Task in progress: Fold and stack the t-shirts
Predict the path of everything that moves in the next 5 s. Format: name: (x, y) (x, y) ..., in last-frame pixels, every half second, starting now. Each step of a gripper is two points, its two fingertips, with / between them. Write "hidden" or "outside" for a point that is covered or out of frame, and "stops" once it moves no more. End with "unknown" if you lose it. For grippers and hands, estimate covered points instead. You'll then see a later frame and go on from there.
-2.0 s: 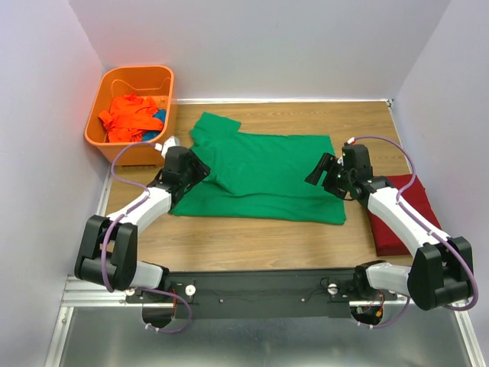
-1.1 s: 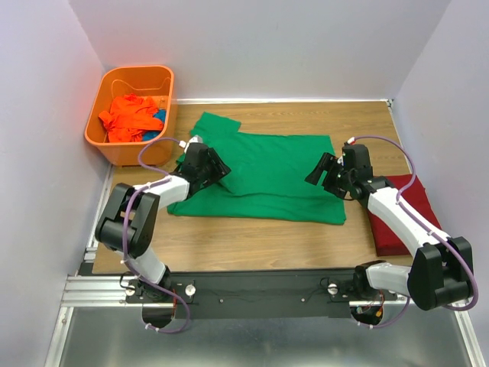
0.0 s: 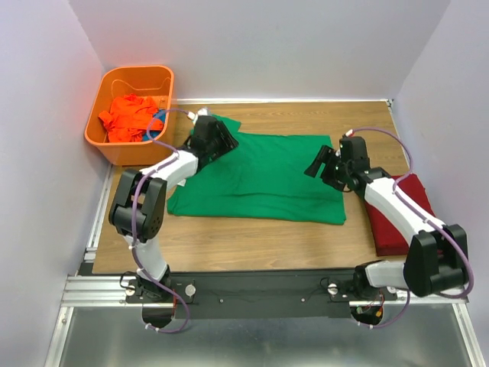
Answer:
robot's left gripper: (225, 149)/(236, 143) (196, 94)/(206, 90) (191, 101)/(203, 100) (195, 111)/(206, 110) (196, 122)/(205, 121) (197, 124)/(201, 123) (202, 123)/(202, 123) (210, 105)/(210, 105) (216, 109)/(216, 109) stops
robot's right gripper: (306, 172)/(323, 180) (296, 139)/(312, 147) (290, 131)/(305, 137) (287, 133)/(302, 139) (287, 133)/(302, 139) (288, 132)/(302, 138) (297, 132)/(311, 139) (323, 134)/(337, 143) (327, 136)/(339, 145) (328, 135)/(335, 140) (329, 135)/(331, 137)

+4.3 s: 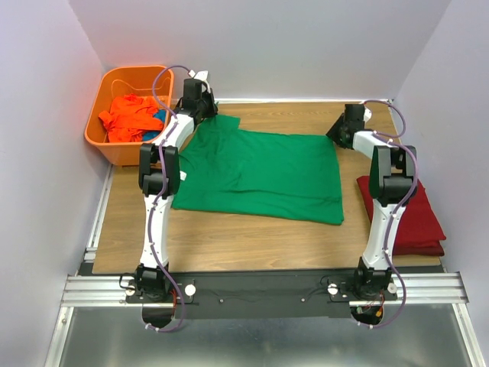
green t-shirt: (258, 171) (258, 171) (258, 171) (259, 170) (260, 170) (261, 174) (262, 180) (262, 184) stops
robot's left gripper: (216, 109)/(216, 109) (216, 109)/(216, 109) (216, 109)/(216, 109) (214, 103)/(214, 103) (212, 105)/(212, 105) (202, 109)/(202, 109) (197, 132)/(197, 132) (195, 139)/(195, 139) (194, 152)/(194, 152) (194, 153)/(194, 153) (193, 169)/(197, 167)
robot's right gripper: (328, 136)/(335, 141) (328, 135)/(331, 137) (329, 136)/(329, 136) (338, 139)/(338, 139) (343, 137)/(343, 137) (348, 147)/(348, 147) (350, 164)/(350, 164) (350, 174)/(350, 174) (348, 185)/(348, 185) (349, 185)/(349, 185) (346, 199)/(349, 203)

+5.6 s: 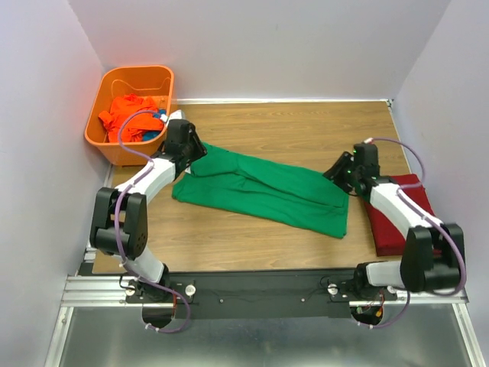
robot's left gripper: (198, 152)/(205, 148) (209, 159)/(216, 156) (217, 172)/(219, 172) (217, 169)/(219, 168) (201, 154)/(202, 153) (200, 152)/(201, 151) (202, 152)/(204, 152) (203, 155)/(208, 153) (200, 160)/(206, 158) (203, 160)/(209, 158) (207, 162)/(207, 162)
robot's right gripper: (325, 174)/(333, 180) (275, 152)/(283, 155) (238, 150)/(245, 152) (231, 156)/(235, 157) (232, 159)/(232, 159) (230, 172)/(230, 172) (226, 183)/(226, 183) (234, 186)/(234, 186) stops

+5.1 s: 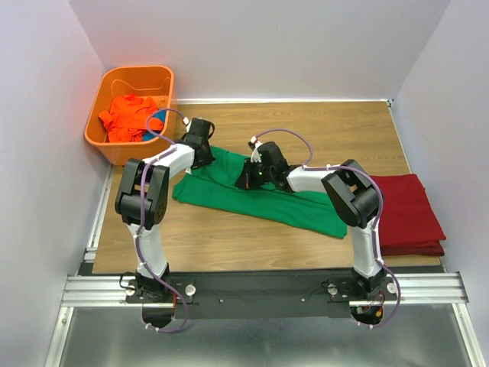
green t-shirt: (262, 189) (262, 189) (262, 189) (262, 189) (262, 189) (262, 189) (262, 189) (262, 189) (263, 189) (266, 181) (262, 174)
robot's left gripper: (207, 162)/(207, 162) (205, 156)/(205, 156) (202, 170)/(202, 170) (201, 183)/(201, 183) (198, 183)/(198, 183) (196, 185)/(196, 185) (193, 185)/(194, 184) (197, 173)/(199, 172) (221, 180)/(223, 179) (229, 155)/(231, 155) (232, 136)/(235, 136)
robot's right gripper: (235, 185)/(235, 185) (236, 184)/(236, 184) (236, 175)/(236, 175) (239, 181)/(239, 181) (240, 187)/(243, 187) (237, 177)/(241, 177) (233, 180)/(236, 180) (237, 192)/(240, 192) (269, 169)/(273, 169) (297, 184)/(307, 186) (286, 190)/(296, 192)

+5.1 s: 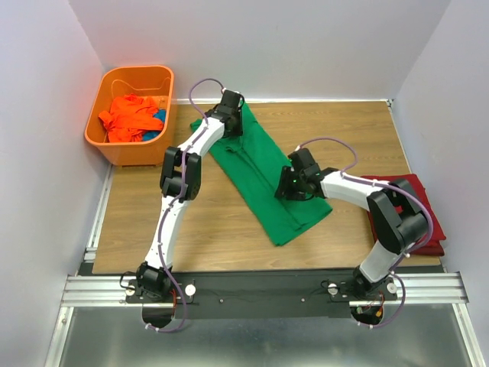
robot's left gripper: (232, 134)/(238, 134) (241, 127)/(251, 126) (246, 123)/(255, 122) (245, 122)/(254, 122) (245, 122)/(254, 122) (245, 122)/(254, 122) (245, 123)/(254, 122) (246, 122)/(255, 122) (240, 93)/(250, 94) (211, 133)/(218, 129) (211, 141)/(217, 139)
robot's right gripper: (275, 196)/(285, 198) (233, 190)/(242, 192) (255, 192)/(265, 193) (258, 212)/(267, 210) (262, 222)/(269, 220) (268, 225)/(268, 225) (272, 231)/(272, 231) (279, 233)/(282, 233) (273, 215)/(283, 214) (270, 214)/(280, 211) (269, 222)/(278, 220)

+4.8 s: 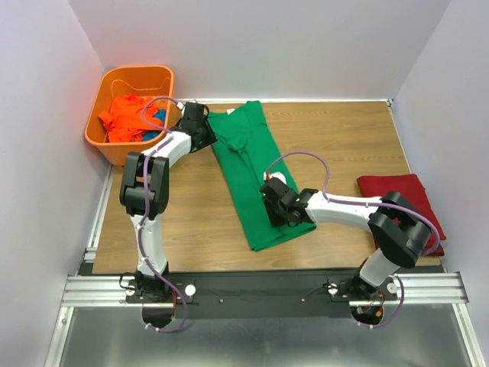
green t-shirt: (258, 177) (252, 177) (242, 174) stops
robot's left gripper: (209, 143)/(215, 140) (208, 140)/(214, 138) (209, 123)/(219, 122) (213, 119)/(215, 118) (216, 168)/(217, 168) (226, 181)/(227, 181) (227, 191)/(228, 191) (228, 197)/(228, 197) (243, 213)/(243, 213) (252, 230)/(252, 230) (254, 231)/(254, 231)
robot's right gripper: (272, 220)/(281, 217) (258, 225)/(266, 222) (236, 209)/(245, 208) (242, 144)/(248, 145) (232, 154)/(237, 155) (229, 151)/(234, 151) (233, 147)/(233, 147) (236, 146)/(236, 146) stops

